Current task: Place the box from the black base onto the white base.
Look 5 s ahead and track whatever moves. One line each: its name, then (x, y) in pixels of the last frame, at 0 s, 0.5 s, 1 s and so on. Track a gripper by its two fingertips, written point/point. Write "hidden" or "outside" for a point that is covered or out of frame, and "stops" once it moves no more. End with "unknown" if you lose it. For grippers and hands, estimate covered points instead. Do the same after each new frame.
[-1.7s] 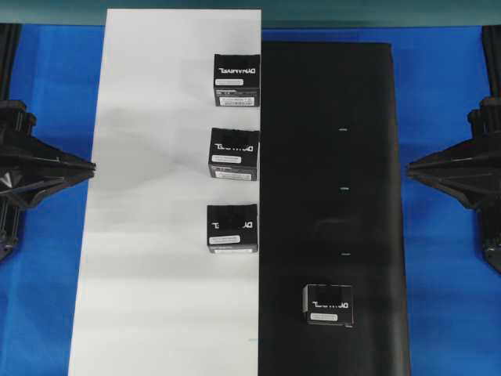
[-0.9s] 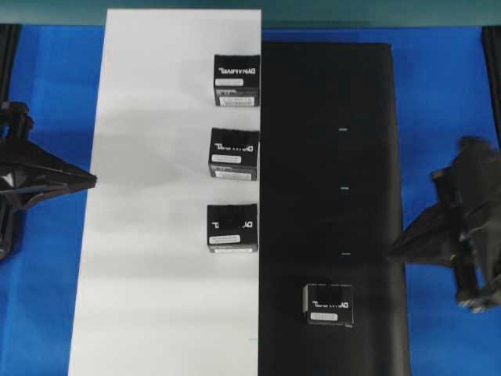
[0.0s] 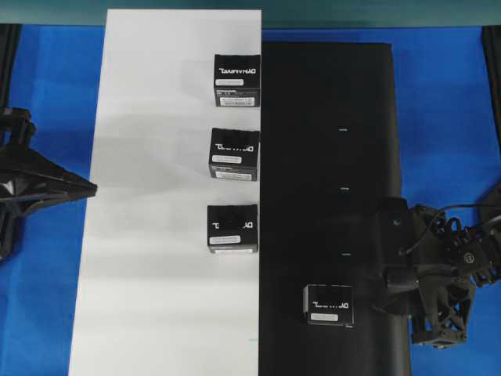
black Dynamixel box: (328, 305) (328, 305) (328, 305) (328, 305) (328, 305) (326, 303) (324, 301) (323, 300) (320, 296) (298, 300) (271, 308)
robot's right gripper: (375, 314)/(370, 280) (368, 326)/(364, 267) (359, 330)/(358, 271) (355, 334)/(354, 275) (350, 335)/(349, 276) (334, 332)/(334, 273) (321, 332)/(323, 274) (315, 324)/(321, 282) (316, 324)/(320, 290) (297, 325)/(301, 286) (259, 336)/(263, 294)

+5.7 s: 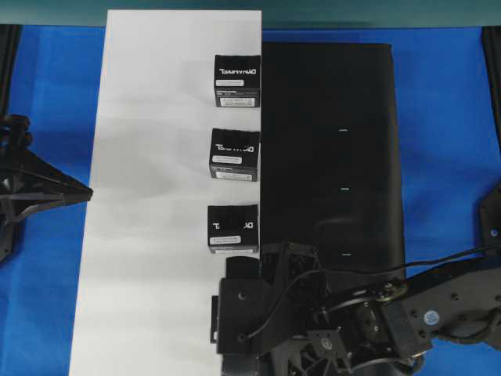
robot's left gripper: (72, 183)/(72, 183) (72, 182)/(72, 182) (71, 182)/(71, 182) (66, 180)/(66, 181) (65, 181)/(65, 181) (64, 180)/(64, 180) (59, 181)/(59, 181) (46, 178)/(46, 178) (46, 181)/(46, 181) (41, 179)/(41, 179) (41, 179)/(41, 179)
robot's right gripper: (231, 347)/(232, 305) (227, 344)/(229, 303) (226, 343)/(227, 303) (228, 355)/(229, 286) (222, 357)/(222, 285) (233, 321)/(233, 237) (297, 272)/(296, 189) (357, 273)/(349, 191) (411, 297)/(393, 219) (422, 292)/(404, 214) (422, 296)/(404, 220)

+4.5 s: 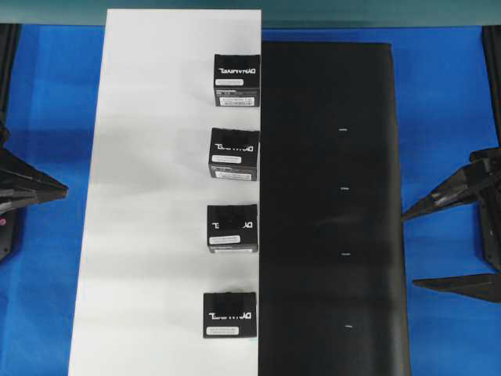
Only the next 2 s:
robot's right gripper: (422, 292)/(404, 214) (423, 296)/(404, 221) (434, 322)/(403, 244) (442, 314)/(410, 237) (441, 313)/(410, 237)

